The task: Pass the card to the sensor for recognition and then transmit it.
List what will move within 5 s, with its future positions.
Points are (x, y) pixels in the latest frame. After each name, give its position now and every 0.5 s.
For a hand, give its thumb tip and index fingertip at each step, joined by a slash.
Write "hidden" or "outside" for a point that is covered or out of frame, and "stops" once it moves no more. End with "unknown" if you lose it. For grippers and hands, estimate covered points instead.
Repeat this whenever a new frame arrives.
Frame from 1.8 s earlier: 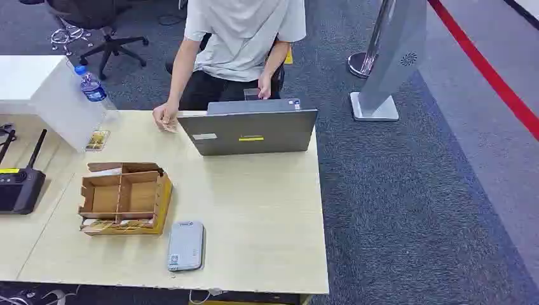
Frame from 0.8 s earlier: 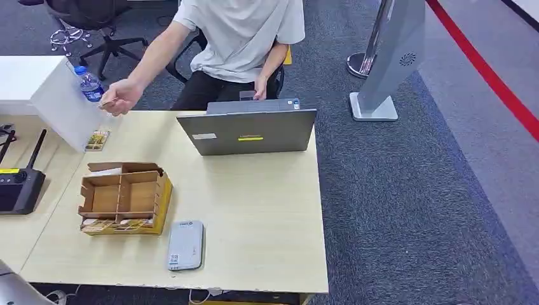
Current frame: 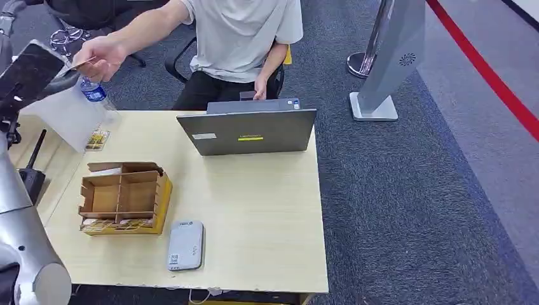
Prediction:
tan card: (77, 66) (82, 35) (99, 32) (152, 119) (175, 216) hidden hidden hidden hidden (109, 75) (93, 61)
human hand on the left: (73, 64)/(77, 70) (95, 32)/(94, 41) (167, 93)/(159, 99) (186, 117)/(176, 124) (192, 117)/(179, 126) (193, 117)/(180, 126) (193, 117)/(180, 126) (195, 117)/(182, 126) (196, 116)/(184, 126) (152, 83)/(151, 104) (104, 59)/(99, 77)
five-fingered robot hand: (77, 74)/(22, 3) (81, 40)/(75, 17) (98, 36)/(93, 13) (158, 122)/(157, 111) (175, 222)/(180, 211) (170, 231)/(174, 222) (176, 235)/(181, 227) (187, 224)/(191, 215) (198, 213)/(201, 203) (110, 81)/(100, 64) (85, 71)/(71, 48)

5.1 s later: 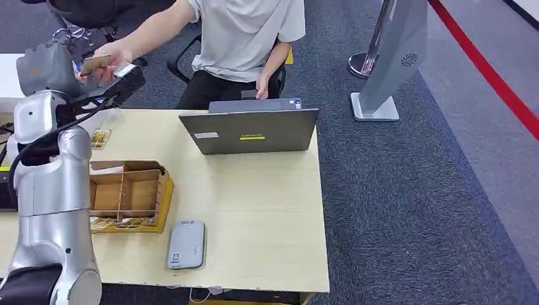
tan card: (95, 64) (127, 88) (158, 111) (176, 125) (176, 125) (177, 122) (180, 118) (180, 118) (180, 117) hidden hidden
human hand on the left: (95, 55)/(88, 72) (126, 80)/(118, 91) (157, 105)/(148, 111) (174, 120)/(164, 122) (173, 120)/(165, 123) (172, 118)/(166, 123) (170, 116)/(169, 123) (171, 116)/(169, 123) (169, 115)/(167, 121) (157, 106)/(154, 111) (146, 97)/(140, 101)
five-fingered robot hand: (84, 75)/(70, 51) (106, 141)/(101, 108) (128, 207)/(133, 166) (136, 254)/(151, 211) (129, 251)/(143, 208) (127, 244)/(138, 208) (129, 233)/(137, 211) (127, 226)/(132, 211) (127, 213)/(129, 199) (132, 171)/(136, 143) (137, 129)/(142, 86)

